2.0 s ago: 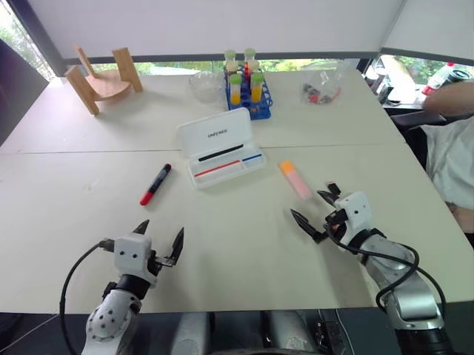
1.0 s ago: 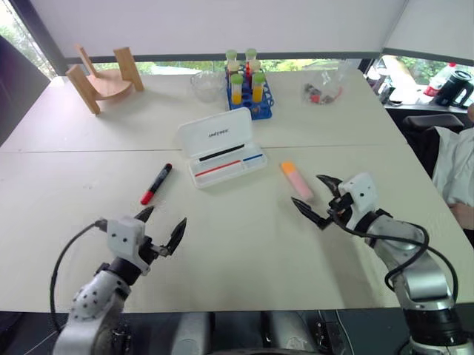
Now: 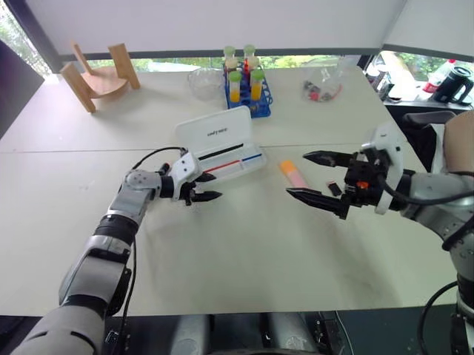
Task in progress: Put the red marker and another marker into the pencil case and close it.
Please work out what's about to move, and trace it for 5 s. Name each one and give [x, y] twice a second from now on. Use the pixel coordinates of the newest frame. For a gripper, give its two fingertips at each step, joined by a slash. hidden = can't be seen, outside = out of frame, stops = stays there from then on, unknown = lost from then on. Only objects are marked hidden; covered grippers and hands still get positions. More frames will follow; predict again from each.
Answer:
translucent white pencil case: [221, 148] [220, 177] [220, 185] [220, 185] [220, 185] [220, 185] [220, 185] [220, 185] [220, 185] [215, 187] [215, 187]
red and black marker: [156, 184] [156, 184] [156, 184] [156, 184] [155, 184] [150, 180] [190, 171] [216, 192] [217, 196] [213, 194] [213, 194]
orange and pink highlighter: [296, 180] [296, 180] [296, 180] [296, 180] [296, 180] [296, 180] [296, 180] [296, 180] [296, 180] [293, 177] [271, 186]
left gripper: [216, 177]/[222, 194] [206, 210]/[208, 215] [206, 217]/[206, 231] [158, 177]/[174, 209] [135, 178]/[158, 187] [146, 180]/[155, 183] [186, 170]/[190, 180] [215, 187]/[217, 197] [219, 179]/[221, 209] [177, 174]/[184, 212] [156, 175]/[163, 215]
right gripper: [286, 189]/[302, 156] [284, 186]/[301, 152] [279, 185]/[295, 152] [277, 183]/[291, 150] [275, 191]/[287, 156] [281, 211]/[287, 171] [281, 209]/[289, 171] [283, 206]/[295, 168] [282, 203]/[295, 166] [276, 185]/[299, 167] [263, 197]/[276, 178]

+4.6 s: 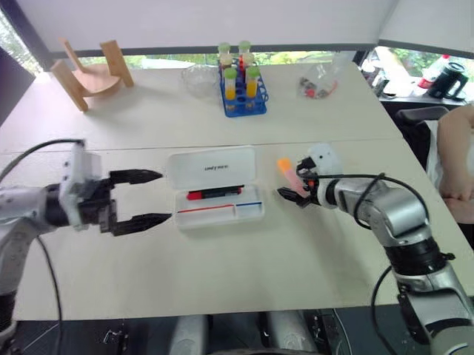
orange and pink highlighter: [293, 177] [266, 188] [238, 199] [197, 214] [202, 215] [206, 214] stops
small black eraser: hidden hidden hidden [331, 186] [331, 186] [331, 186] [330, 186] [330, 186] [267, 190] [247, 210] [248, 209]
left gripper: [163, 175]/[173, 214] [155, 175]/[161, 216] [147, 175]/[150, 217] [156, 180]/[158, 223] [159, 180]/[162, 221] [164, 177]/[167, 220] [168, 176]/[171, 218] [172, 175]/[175, 217] [173, 175]/[176, 215] [172, 182]/[176, 223] [167, 176]/[174, 216]
right gripper: [277, 190]/[298, 169] [260, 199]/[270, 180] [243, 209]/[243, 192] [201, 222]/[201, 206] [207, 217]/[208, 195] [247, 163]/[260, 132] [285, 175]/[293, 157] [322, 187]/[327, 182] [260, 193]/[261, 188] [243, 214]/[243, 208] [244, 213]/[244, 195]

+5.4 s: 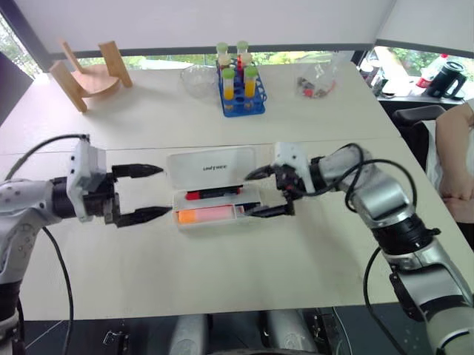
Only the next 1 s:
left gripper: [164, 169]/[173, 208] [130, 150]/[138, 160] [179, 154]/[179, 158]
right gripper: [244, 214]/[244, 178] [256, 190]/[264, 155] [265, 186]/[277, 152]

